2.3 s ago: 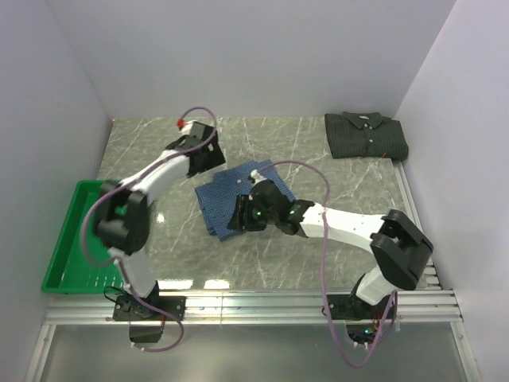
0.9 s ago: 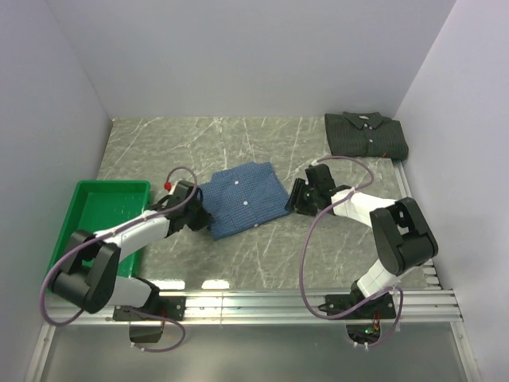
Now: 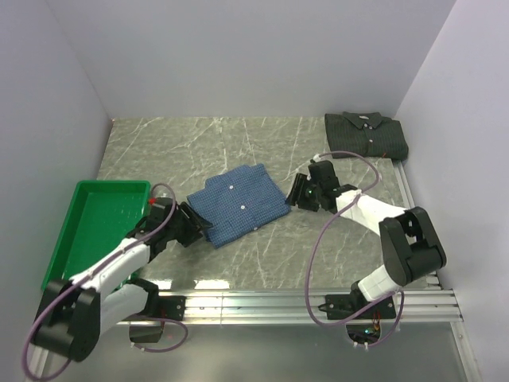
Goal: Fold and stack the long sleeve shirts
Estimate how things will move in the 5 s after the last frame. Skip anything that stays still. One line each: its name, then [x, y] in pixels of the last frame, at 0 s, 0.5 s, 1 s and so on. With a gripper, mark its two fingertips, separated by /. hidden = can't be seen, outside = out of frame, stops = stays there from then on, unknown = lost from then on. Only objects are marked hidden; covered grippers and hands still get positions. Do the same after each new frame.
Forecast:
blue checked shirt: [239, 205] [239, 205] [242, 201] [240, 201] [240, 201] [240, 200] [240, 200] [241, 201] [242, 202] [246, 204] [263, 203]
robot's left gripper: [202, 235]/[211, 225] [204, 236]/[210, 231] [199, 214]/[206, 208] [202, 204]/[228, 199] [249, 222]/[272, 236] [261, 224]/[274, 236] [266, 231]/[266, 231] [268, 231]/[268, 231] [271, 228]/[271, 228] [268, 231]/[279, 236] [227, 189]/[254, 189]
robot's right gripper: [286, 202]/[298, 206] [280, 203]/[290, 205] [268, 226]/[270, 226] [283, 203]/[300, 210] [308, 210]/[323, 221] [312, 213]/[325, 224] [300, 210]/[310, 224] [274, 206]/[282, 220] [263, 204]/[271, 217] [266, 209]/[267, 210] [280, 202]/[280, 202]

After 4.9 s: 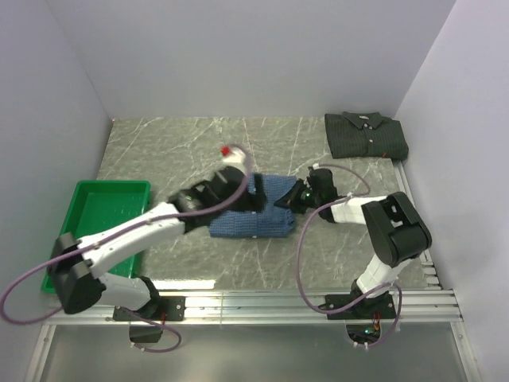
blue checked shirt: [254, 207] [318, 175] [361, 177] [318, 201] [292, 208] [289, 212] [287, 212] [286, 216] [286, 216] [285, 213] [258, 200]
robot's left gripper: [240, 197]/[266, 199] [177, 190]/[204, 185] [170, 194]/[195, 187] [166, 193]/[191, 185] [161, 192]/[187, 183] [154, 191]/[180, 179] [169, 193]/[190, 181] [203, 208]/[223, 197] [240, 198]/[251, 192] [248, 216]/[249, 215] [207, 190]/[211, 185]
robot's right gripper: [276, 204]/[276, 204] [334, 163]/[334, 163] [335, 167]/[335, 167] [290, 201]/[290, 201] [267, 225]/[268, 220] [238, 243]/[244, 228] [262, 221]/[265, 220] [260, 251]/[262, 250] [278, 207]/[288, 207] [316, 220]/[323, 225] [276, 217]/[283, 222]

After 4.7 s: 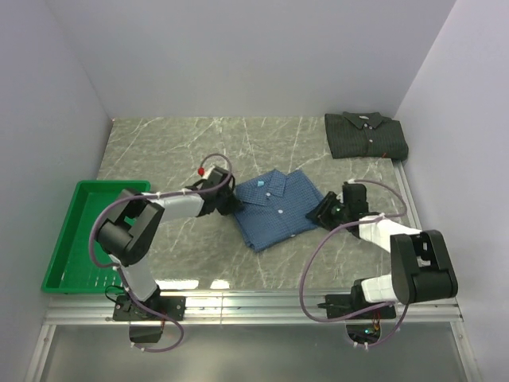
blue checked shirt: [280, 208] [239, 193] [231, 190] [224, 189] stops
dark pinstriped shirt: [366, 136] [366, 136] [366, 136] [366, 136] [366, 136] [366, 136] [356, 155] [337, 183] [328, 196] stops
robot's left gripper: [240, 207]/[241, 207] [190, 178]/[206, 165] [206, 193]/[229, 182] [193, 199]/[215, 188] [173, 169]/[198, 158] [158, 189]/[183, 178] [154, 187]/[180, 175] [153, 186]/[178, 173] [159, 189]/[184, 178] [169, 184]/[193, 174] [166, 193]/[187, 183]
robot's right gripper: [306, 216]/[312, 221] [268, 192]/[276, 198] [331, 157]/[341, 173] [356, 155]/[360, 174] [363, 145]/[364, 162] [365, 150]/[365, 152] [356, 171]/[356, 171] [335, 206]/[335, 206] [327, 204]/[330, 223] [268, 175]/[285, 184] [252, 189]/[269, 196]

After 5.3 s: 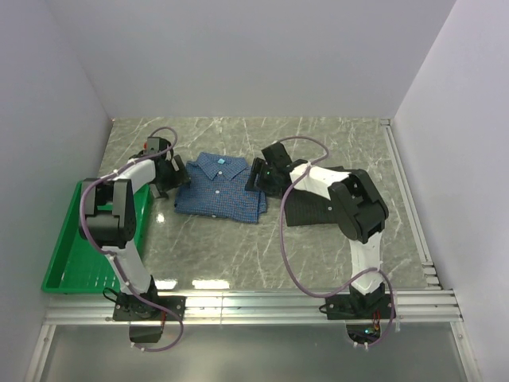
blue checked shirt: [222, 189] [220, 189] [252, 186] [291, 183] [328, 181] [330, 186] [332, 192] stops
robot's left gripper: [168, 196]/[189, 186] [187, 191]/[187, 191] [197, 185]/[197, 185] [244, 167]/[244, 167] [292, 184]/[292, 184] [296, 197]/[296, 197] [280, 200]/[297, 196] [302, 178]/[310, 176] [286, 204]/[298, 202] [248, 158]/[274, 152] [174, 176]/[200, 167]
robot's right gripper: [246, 189]/[261, 195] [251, 195]/[252, 195] [258, 185]/[258, 185] [313, 153]/[313, 153] [364, 177]/[364, 177] [364, 184]/[364, 184] [363, 178]/[377, 183] [372, 172]/[378, 179] [373, 185]/[378, 195] [352, 188]/[359, 205] [331, 215]/[333, 235]

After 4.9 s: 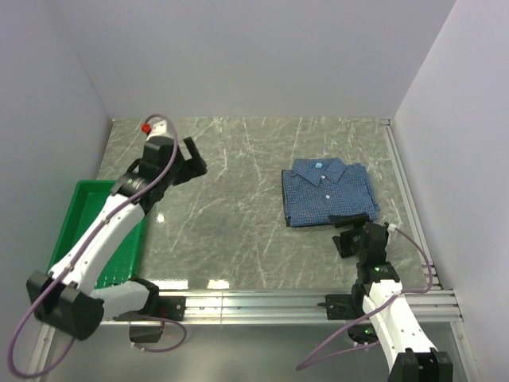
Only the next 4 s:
blue checked shirt: [330, 193] [330, 193] [338, 173] [348, 150] [352, 134] stops
dark pinstriped shirt: [327, 197] [327, 197] [336, 177] [346, 153] [351, 138] stops
robot's left gripper: [179, 173]/[205, 164] [164, 193]/[189, 182] [159, 190]/[184, 178] [155, 190]/[180, 177] [152, 191]/[177, 178] [151, 192]/[176, 178] [119, 181]/[147, 164] [83, 219]/[109, 201] [88, 227]/[113, 207]
robot's right gripper: [330, 217]/[333, 236] [332, 210]/[332, 228] [329, 212]/[328, 215] [345, 176]/[345, 179] [353, 151]/[352, 154] [360, 146]/[366, 166] [385, 158]/[402, 176] [379, 207]/[400, 222] [379, 209]/[401, 223]

